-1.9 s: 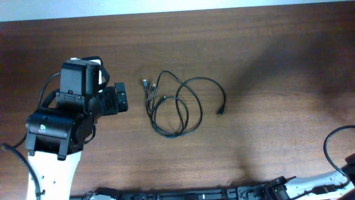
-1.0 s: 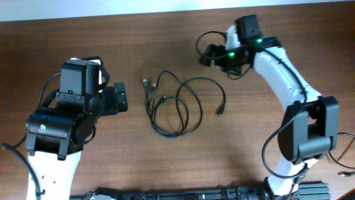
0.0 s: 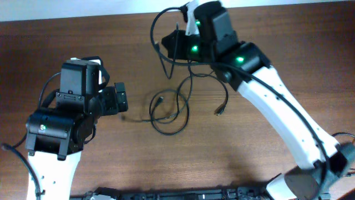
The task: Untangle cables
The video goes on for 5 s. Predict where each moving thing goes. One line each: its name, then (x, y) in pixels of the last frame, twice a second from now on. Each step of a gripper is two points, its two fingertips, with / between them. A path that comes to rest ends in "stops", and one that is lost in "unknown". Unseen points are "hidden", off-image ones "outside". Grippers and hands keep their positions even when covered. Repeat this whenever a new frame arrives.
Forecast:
black USB cable: (171, 83) (219, 63) (261, 63) (293, 92) (325, 122) (332, 130) (333, 132) stops
robot's right gripper: (163, 44)/(163, 44) outside outside outside outside outside (332, 71)/(350, 87) (189, 69)/(209, 59) (159, 87)/(172, 73) (165, 88)/(170, 83) (165, 93)/(174, 82)

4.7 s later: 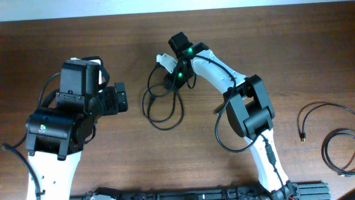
black cable with wide plugs: (181, 101) (181, 102) (185, 103) (223, 78) (285, 71) (329, 89) (334, 95) (334, 99) stops
robot's right gripper: (166, 87)/(169, 84) (166, 96)/(174, 84) (169, 104)/(169, 104) (220, 28)/(220, 28) outside outside outside outside (240, 46)/(265, 48) (208, 61)/(232, 59) (208, 61)/(232, 59)

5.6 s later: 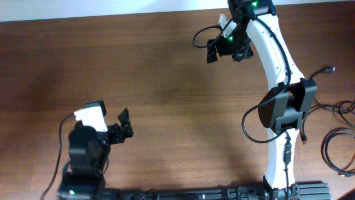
robot's left gripper: (96, 114)/(126, 110) (81, 107)/(112, 106) (91, 118)/(120, 116) (94, 117)/(124, 116) stops
robot's right gripper: (208, 61)/(232, 59) (208, 61)/(232, 59) (208, 61)/(232, 59) (208, 61)/(232, 59) (208, 61)/(232, 59) (206, 50)/(230, 47) (232, 66)/(258, 61) (241, 92)/(269, 85) (249, 108)/(278, 104) (252, 109)/(282, 106) (252, 109)/(282, 106)

